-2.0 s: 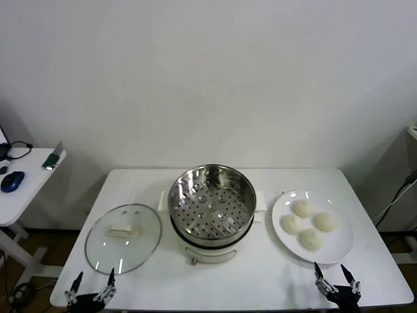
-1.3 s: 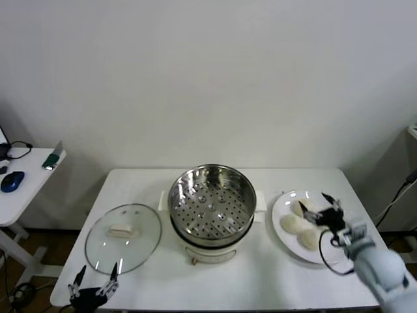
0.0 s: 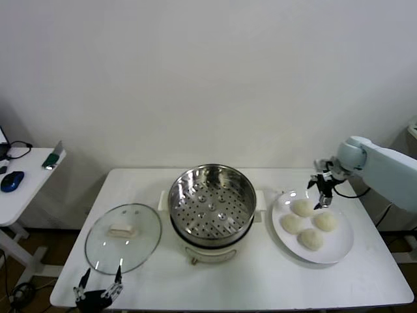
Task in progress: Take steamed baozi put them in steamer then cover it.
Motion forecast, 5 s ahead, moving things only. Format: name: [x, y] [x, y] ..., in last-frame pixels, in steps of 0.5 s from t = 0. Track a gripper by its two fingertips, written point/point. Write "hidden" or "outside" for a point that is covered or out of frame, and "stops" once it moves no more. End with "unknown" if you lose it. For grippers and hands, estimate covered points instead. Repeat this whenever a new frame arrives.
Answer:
white baozi: [303, 208] [303, 208] [301, 207] [273, 190] [244, 173] [220, 177] [212, 187] stops
robot's left gripper: [93, 280]/[122, 276] [96, 283]/[125, 279] [96, 284]/[125, 280] [99, 284]/[128, 281] [101, 283]/[130, 281] [101, 281]/[130, 279] [101, 281]/[130, 279] [100, 282]/[129, 279] [102, 283]/[130, 280] [99, 277]/[128, 274] [96, 275]/[126, 271]
robot's right gripper: [311, 201]/[316, 221] [306, 206]/[309, 226] [305, 208]/[307, 224] [297, 183]/[302, 200] [240, 152]/[255, 168] [209, 185]/[231, 191] [205, 191]/[224, 195] [201, 190]/[224, 194] [233, 164]/[255, 178] [301, 184]/[315, 206] [308, 208]/[315, 231]

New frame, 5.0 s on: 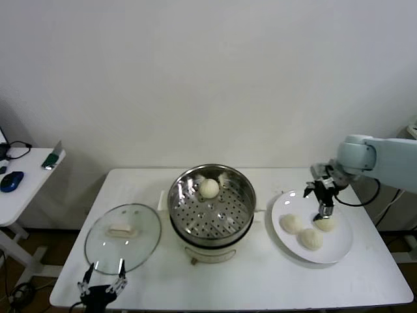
white baozi: [292, 224] [292, 224] [292, 224] [291, 221] [278, 174] [210, 164] [194, 192] [189, 201] [188, 205] stops
robot's right gripper: [308, 207]/[315, 230] [299, 216]/[303, 238] [293, 221]/[296, 241] [291, 217]/[294, 232] [271, 166]/[274, 182] [207, 169]/[210, 187] [195, 192]/[198, 210] [193, 198]/[194, 216] [192, 197]/[195, 221] [228, 177]/[233, 202] [309, 192]/[318, 217]

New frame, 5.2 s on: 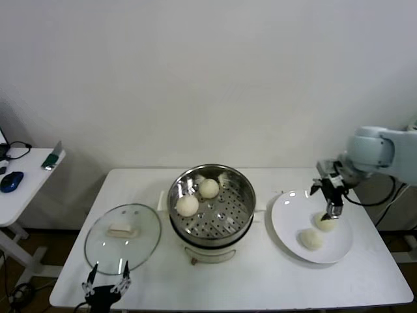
white baozi: [311, 239] [311, 239] [311, 239] [301, 223] [284, 196] [264, 179] [235, 204] [212, 225] stops
robot's right gripper: [318, 207]/[326, 232] [318, 228]/[324, 252] [314, 236]/[319, 259] [313, 237]/[316, 257] [299, 206]/[307, 225] [242, 176]/[264, 189] [207, 210]/[231, 213] [202, 228]/[225, 230] [201, 224]/[227, 228] [239, 176]/[263, 191] [316, 174]/[331, 195]

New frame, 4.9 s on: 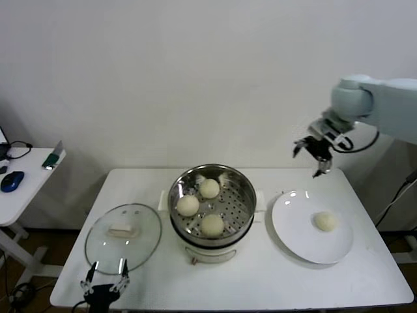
white baozi: [325, 222] [325, 222] [325, 222] [325, 222] [324, 215] [314, 185] [263, 167] [235, 188] [232, 202] [232, 205] [231, 205]
robot's right gripper: [306, 167]/[322, 189] [329, 197]/[340, 219] [328, 214]/[336, 235] [326, 219]/[332, 238] [327, 219]/[332, 235] [315, 181]/[321, 199] [259, 157]/[263, 177] [239, 187]/[242, 207] [236, 201]/[239, 221] [237, 198]/[240, 221] [230, 162]/[226, 186]

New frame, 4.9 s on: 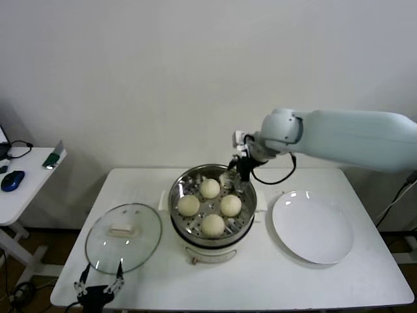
glass lid with white handle: [123, 239] [123, 239] [123, 239] [123, 239] [123, 239] [123, 239] [123, 239] [123, 239] [120, 234] [111, 222] [102, 211]
robot's left gripper: [93, 275]/[123, 272] [88, 262]/[119, 260] [81, 245]/[113, 247] [66, 238]/[98, 243] [85, 237]/[101, 247] [108, 242]/[116, 253] [114, 232]/[120, 244] [115, 227]/[119, 238] [119, 232]/[120, 236] [118, 233]/[119, 234] [92, 214]/[93, 216]
robot's right gripper: [233, 174]/[232, 198] [245, 121]/[231, 141] [308, 128]/[286, 139] [339, 184]/[315, 189] [333, 227]/[309, 231] [327, 242]/[303, 245] [328, 250]/[303, 254] [329, 254]/[304, 257] [329, 254]/[303, 257] [327, 257]/[302, 260] [327, 261]/[301, 263]

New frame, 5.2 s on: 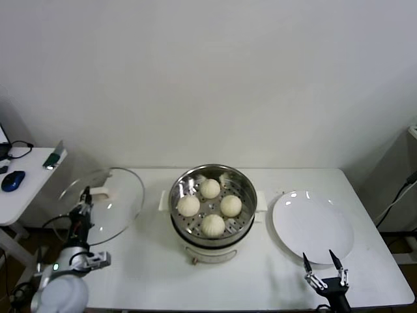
glass lid with white handle: [98, 206] [132, 195] [172, 194] [195, 196] [213, 198] [215, 201] stops
robot's left gripper: [88, 201]/[89, 203] [117, 184]/[118, 186] [160, 181]/[161, 183] [197, 180]/[197, 182] [209, 183]/[210, 185] [210, 188]/[210, 189] [208, 190]/[208, 192] [208, 191]/[208, 193] [209, 187]/[211, 199] [195, 187]/[204, 206] [146, 197]/[172, 211]
robot's right gripper: [327, 261]/[302, 263] [325, 261]/[300, 264] [326, 261]/[300, 263] [329, 261]/[303, 262] [331, 262]/[305, 263] [332, 261]/[306, 262] [333, 261]/[307, 262] [332, 262]/[306, 262] [331, 262]/[305, 263] [331, 262]/[305, 262] [334, 258]/[307, 257]

